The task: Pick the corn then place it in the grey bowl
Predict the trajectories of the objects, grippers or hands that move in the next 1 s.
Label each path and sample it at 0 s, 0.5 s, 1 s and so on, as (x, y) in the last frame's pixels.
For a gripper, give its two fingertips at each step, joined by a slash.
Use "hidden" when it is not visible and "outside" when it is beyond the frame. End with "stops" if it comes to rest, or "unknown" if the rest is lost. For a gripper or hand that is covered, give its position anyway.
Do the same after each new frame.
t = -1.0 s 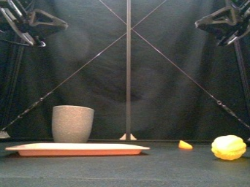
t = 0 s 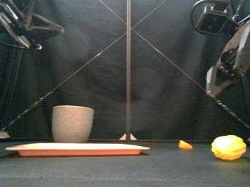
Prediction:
right gripper: (210, 96)/(249, 92) (217, 133)/(245, 134) (214, 148)/(239, 145)

